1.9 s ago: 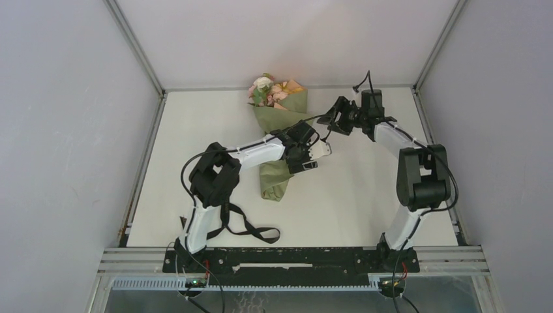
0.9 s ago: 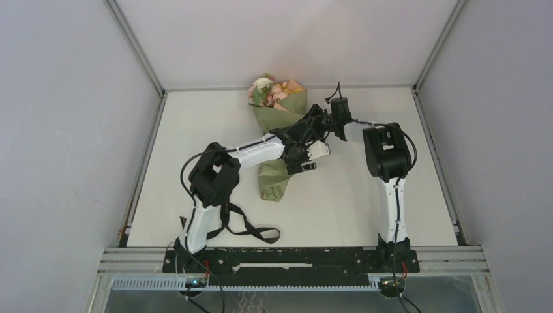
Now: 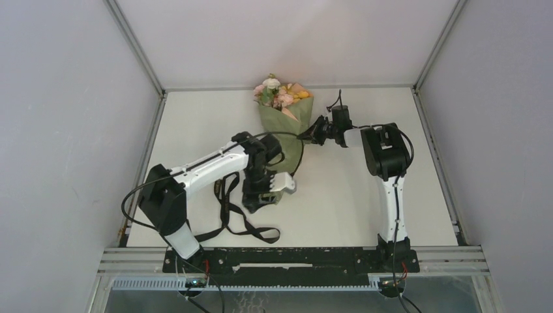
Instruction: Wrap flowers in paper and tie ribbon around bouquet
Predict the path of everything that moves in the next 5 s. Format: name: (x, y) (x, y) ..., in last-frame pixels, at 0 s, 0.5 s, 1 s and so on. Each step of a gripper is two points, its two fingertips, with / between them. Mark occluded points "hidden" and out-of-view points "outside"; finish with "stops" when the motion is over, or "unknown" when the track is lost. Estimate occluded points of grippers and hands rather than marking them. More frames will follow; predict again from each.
flower bouquet in green paper: (282, 133) (282, 134) (282, 136) (288, 137) (292, 137) (296, 136) (298, 135) (296, 134) (295, 136) (287, 141) (269, 160)
black ribbon: (232, 215) (232, 215) (232, 215) (232, 214) (240, 197) (249, 179) (259, 179) (267, 191) (271, 201) stops
robot's left gripper: (254, 195)/(253, 212) (219, 181)/(228, 189) (225, 170)/(233, 174) (231, 172)/(231, 172) (177, 53)/(177, 53) (246, 121)/(246, 121) (306, 215)/(306, 217) (277, 164)/(281, 185) (221, 149)/(236, 160) (232, 152)/(232, 152) (230, 151)/(230, 151)
robot's right gripper: (299, 138)/(299, 138) (299, 140)/(299, 140) (300, 140)/(300, 140) (307, 140)/(307, 140) (315, 140)/(315, 140) (315, 140)/(315, 140) (316, 139)/(316, 139) (315, 131)/(315, 131) (310, 126)/(310, 126) (299, 124)/(299, 124) (272, 153)/(272, 153)

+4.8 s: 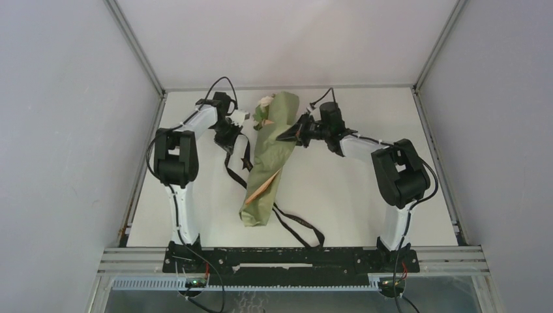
flower bouquet in green paper: (270, 158) (268, 163) (267, 167) (265, 170) (266, 170) (268, 171) stops
black ribbon: (270, 199) (268, 198) (266, 196) (265, 196) (269, 197) (283, 195) (283, 195) (285, 193) (297, 183) (291, 175) (278, 186)
robot's left gripper: (232, 153)/(232, 153) (237, 135)/(237, 135) (204, 136)/(223, 142) (212, 160)/(216, 162) (233, 148)/(233, 148) (283, 172)/(283, 172) (282, 177)/(282, 177) stops
robot's right gripper: (278, 139)/(278, 139) (277, 166)/(277, 166) (281, 166)/(281, 166) (284, 165)/(284, 165) (284, 165)/(284, 165) (286, 167)/(286, 167) (300, 164)/(309, 167) (312, 228)/(329, 227) (351, 189)/(351, 189) (327, 127)/(327, 127) (248, 194)/(248, 194)

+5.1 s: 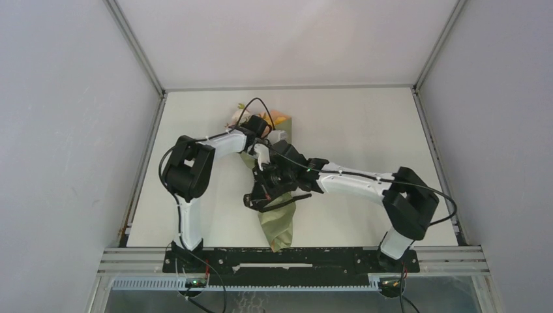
black ribbon: (274, 191) (276, 184) (278, 179) (280, 176) (282, 173) (281, 173) (281, 174) (282, 174) (282, 174) (279, 163) (268, 162)
robot's left gripper: (277, 176)/(277, 176) (257, 159)/(257, 159) (275, 186)/(275, 186) (293, 147)/(293, 147) (279, 140)/(279, 140) (273, 150)/(283, 152) (251, 150)/(260, 156) (258, 161)/(267, 168) (264, 167)/(265, 168) (257, 157)/(257, 157) (252, 111)/(252, 111)
robot's right gripper: (252, 197)/(252, 197) (275, 190)/(275, 190) (266, 168)/(266, 168) (270, 166)/(272, 167) (277, 170)/(279, 171) (277, 167)/(280, 169) (278, 159)/(285, 164) (283, 157)/(283, 157) (286, 157)/(286, 157) (282, 140)/(282, 140) (281, 157)/(281, 157)

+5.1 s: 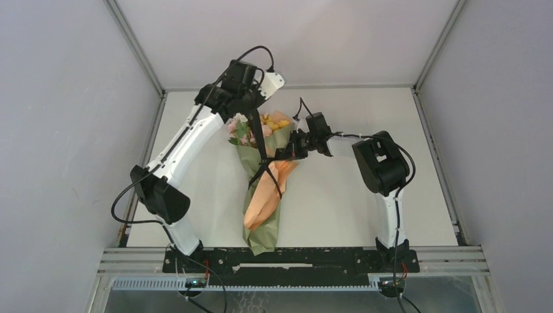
black ribbon: (264, 162) (262, 165) (260, 169) (260, 170) (261, 169) (262, 173) (264, 177) stops
robot's left gripper: (252, 104)/(252, 104) (246, 111)/(247, 112) (235, 153)/(243, 162) (258, 201)/(261, 214) (274, 202)/(277, 217) (281, 176)/(280, 196) (266, 170)/(265, 191) (274, 164)/(275, 173) (279, 173)/(279, 175) (276, 178)/(276, 178) (268, 166)/(268, 166)
robot's right gripper: (280, 159)/(280, 159) (279, 165)/(279, 165) (279, 165)/(279, 165) (280, 163)/(280, 163) (280, 166)/(280, 166) (280, 167)/(280, 167) (280, 167)/(280, 167) (281, 161)/(285, 162) (298, 159)/(308, 165) (292, 168)/(292, 168) (300, 173)/(300, 173)

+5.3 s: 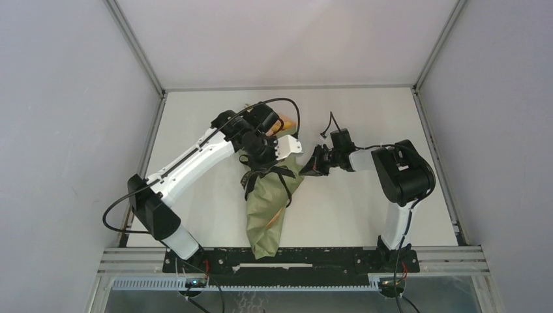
black ribbon: (268, 177) (271, 183) (272, 184) (273, 184) (273, 184) (273, 179) (273, 171) (272, 163) (269, 169) (264, 173) (262, 177)
robot's left gripper: (267, 170)/(267, 171) (256, 147)/(261, 160) (244, 165)/(252, 179) (256, 176)/(259, 182) (256, 180)/(257, 182) (243, 164)/(243, 164) (249, 154)/(249, 154) (266, 134)/(266, 134) (272, 145)/(272, 145) (275, 166)/(279, 171) (253, 147)/(261, 160)
robot's right gripper: (301, 173)/(301, 173) (301, 173)/(301, 173) (302, 173)/(303, 174) (293, 162)/(297, 161) (291, 180)/(295, 179) (298, 180)/(298, 180) (295, 174)/(295, 174) (295, 176)/(295, 176) (289, 188)/(289, 188) (289, 176)/(289, 176) (292, 177)/(292, 177)

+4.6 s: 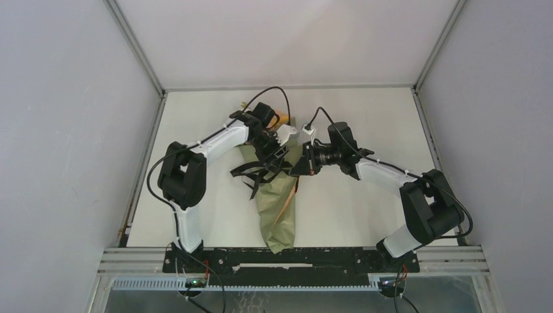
robot's left gripper: (272, 164)/(277, 172) (249, 152)/(256, 164) (244, 164)/(254, 175) (247, 171)/(248, 172) (241, 168)/(241, 168) (267, 149)/(267, 149) (284, 144)/(284, 144) (286, 148)/(286, 148) (281, 188)/(282, 191) (277, 175)/(280, 191) (273, 171)/(277, 182)
robot's right gripper: (290, 172)/(290, 172) (292, 182)/(292, 182) (296, 187)/(296, 187) (300, 186)/(300, 186) (301, 187)/(301, 187) (302, 189)/(302, 189) (300, 191)/(300, 191) (298, 188)/(298, 188) (299, 182)/(299, 182) (299, 176)/(299, 176) (300, 167)/(300, 167)

